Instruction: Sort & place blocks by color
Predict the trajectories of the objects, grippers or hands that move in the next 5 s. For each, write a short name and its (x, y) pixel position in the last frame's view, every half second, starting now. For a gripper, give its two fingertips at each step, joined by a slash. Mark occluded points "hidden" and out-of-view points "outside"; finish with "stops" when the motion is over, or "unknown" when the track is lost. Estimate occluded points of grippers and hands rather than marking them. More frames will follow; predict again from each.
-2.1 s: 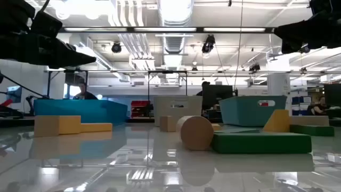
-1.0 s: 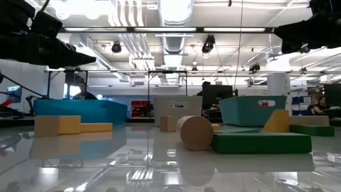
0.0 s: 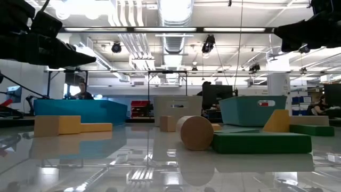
robot's left gripper: (93, 65)/(93, 65) (93, 65)/(93, 65) (93, 65)/(93, 65) (94, 56)/(94, 56) (94, 32)/(94, 32) (92, 18)/(92, 18) (92, 16)/(92, 16) outside outside stops
robot's right gripper: (276, 42)/(273, 43) (276, 41)/(273, 42) (275, 38)/(273, 41) (271, 39)/(269, 42) (258, 31)/(256, 35) (240, 22)/(239, 25) (218, 30)/(218, 33) (194, 51)/(195, 53) (183, 67)/(185, 68) (187, 84)/(190, 85) (178, 84)/(187, 87)

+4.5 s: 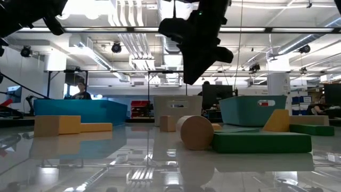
natural wood arch block: (173, 124) (173, 124) (173, 124) (173, 124) (174, 124) (174, 124) (173, 100) (184, 73) (213, 68) (240, 88) hidden
robot's right gripper: (187, 84)/(190, 85) (178, 84)/(187, 87) (166, 103)/(192, 108) (160, 107)/(188, 112) (160, 116)/(187, 119) (163, 126)/(186, 127) (164, 111)/(184, 113) (172, 62)/(188, 67) (206, 71)/(220, 71) (231, 93)/(246, 94) (235, 106)/(251, 107)

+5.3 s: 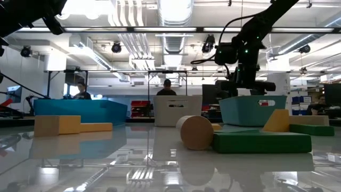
robot's left gripper: outside outside outside (90, 2)/(90, 2) outside (132, 27)/(132, 27) (101, 69)/(101, 69) (86, 97)/(87, 96) (86, 109)/(91, 108) (95, 116)/(101, 117) (91, 122)/(95, 124)
robot's right gripper: (233, 111)/(249, 111) (231, 105)/(248, 106) (221, 75)/(234, 79) (219, 49)/(219, 58) (232, 29)/(228, 39) (238, 15)/(232, 25) (240, 10)/(234, 18) (241, 13)/(234, 21) stops

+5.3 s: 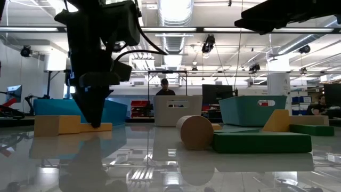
flat yellow block: (96, 127) (96, 127) (104, 102) (103, 101) (101, 100) (100, 99) hidden hidden hidden hidden hidden
robot's left gripper: (91, 124)/(95, 127) (94, 128)/(97, 130) (105, 101)/(107, 101) (106, 66)/(104, 65) (103, 83)/(100, 84) (101, 98)/(98, 99) (100, 114)/(97, 116) (99, 114)/(95, 116) (109, 88)/(109, 91) (135, 48)/(137, 45) (146, 26)/(148, 19)
robot's right gripper: (241, 15)/(235, 23) (242, 16)/(235, 24) (242, 17)/(235, 25) (242, 17)/(235, 25) (242, 17)/(235, 26) (242, 17)/(235, 26) (242, 20)/(235, 28) (242, 21)/(236, 29) (241, 21)/(236, 34) (230, 32)/(227, 42) (218, 47)/(215, 51)

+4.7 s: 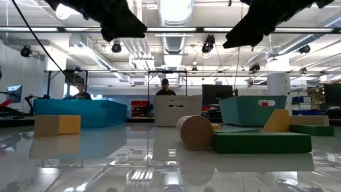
flat green block: hidden hidden hidden hidden hidden hidden hidden (183, 83) (177, 90) (174, 94) hidden
robot's left gripper: (144, 34)/(145, 28) (145, 22)/(147, 16) (144, 22)/(146, 16) (144, 23)/(146, 17) (144, 24)/(146, 17) (144, 24)/(146, 17) (144, 23)/(146, 17) (144, 23)/(146, 17) (141, 15)/(143, 9) (135, 14)/(136, 8) (134, 16)/(136, 11)
robot's right gripper: (226, 39)/(223, 46) (209, 51)/(204, 55) (204, 90)/(192, 88) (212, 127)/(196, 121) (207, 134)/(192, 128) (203, 134)/(197, 132) (200, 112)/(196, 111) (196, 75)/(194, 76) (186, 84)/(186, 84) (181, 103)/(181, 102) (182, 118)/(182, 117)

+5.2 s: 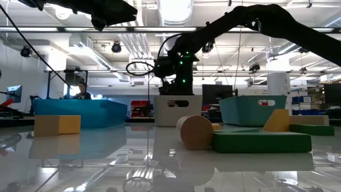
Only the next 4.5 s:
robot's left gripper: (134, 17)/(135, 12) (134, 17)/(135, 12) (133, 6)/outside outside outside (110, 65)/(110, 55) (74, 95)/(74, 93) (70, 105)/(71, 104) (73, 119)/(74, 120) (74, 123)/(74, 125)
robot's right gripper: (184, 121)/(184, 120) (184, 114)/(184, 113) (182, 82)/(183, 83) (191, 45)/(189, 49) (212, 35)/(209, 40) (216, 33)/(211, 38) (222, 41)/(217, 46) (225, 49)/(220, 53) (224, 48)/(219, 52) (222, 45)/(217, 50)

